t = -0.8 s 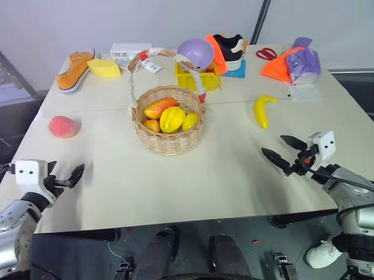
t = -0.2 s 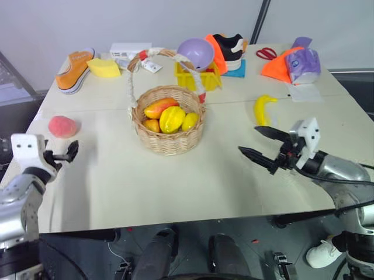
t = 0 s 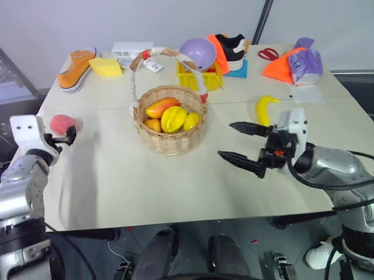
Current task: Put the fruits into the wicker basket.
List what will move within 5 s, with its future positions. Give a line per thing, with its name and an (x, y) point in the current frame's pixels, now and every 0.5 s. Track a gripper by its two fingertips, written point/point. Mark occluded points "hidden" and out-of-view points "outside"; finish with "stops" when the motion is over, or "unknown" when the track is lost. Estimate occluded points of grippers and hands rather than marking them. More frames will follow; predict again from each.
pink peach: (63, 127) (63, 127) (58, 126) (78, 117) (140, 123) (163, 129) (161, 130) stops
yellow banana: (261, 110) (261, 110) (261, 110) (261, 110) (259, 109) (258, 109) (259, 109) (247, 114) (219, 117) (186, 116) (159, 115)
left gripper: (74, 126)/(43, 125) (75, 117)/(46, 118) (68, 120)/(44, 120) (88, 114)/(70, 109) (150, 114)/(134, 103) (184, 129)/(169, 109) (191, 139)/(178, 114) (164, 136)/(148, 113) (148, 134)/(131, 112) (153, 134)/(136, 112) (160, 128)/(143, 106)
right gripper: (217, 152)/(228, 124) (195, 164)/(205, 134) (194, 164)/(205, 134) (199, 160)/(210, 130) (215, 145)/(229, 121) (237, 124)/(257, 111) (253, 116)/(268, 111) (252, 128)/(260, 121) (234, 131)/(244, 119) (211, 124)/(224, 108) (189, 111)/(206, 94)

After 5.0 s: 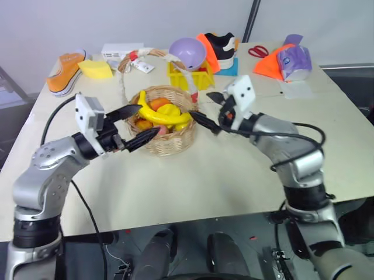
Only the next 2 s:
pink peach: (159, 132) (181, 120) (247, 110) (283, 107) (279, 107)
yellow banana: (159, 115) (184, 106) (257, 101) (298, 100) (295, 100)
wicker basket: (161, 115) (188, 105) (259, 99) (299, 99) (295, 99)
left gripper: (160, 128)/(143, 106) (161, 127)/(143, 108) (166, 127)/(148, 108) (157, 131)/(139, 115) (140, 141)/(122, 128)
right gripper: (189, 111)/(206, 94) (220, 102)/(224, 90) (293, 103)/(295, 95) (320, 117)/(338, 110) (295, 131)/(318, 121)

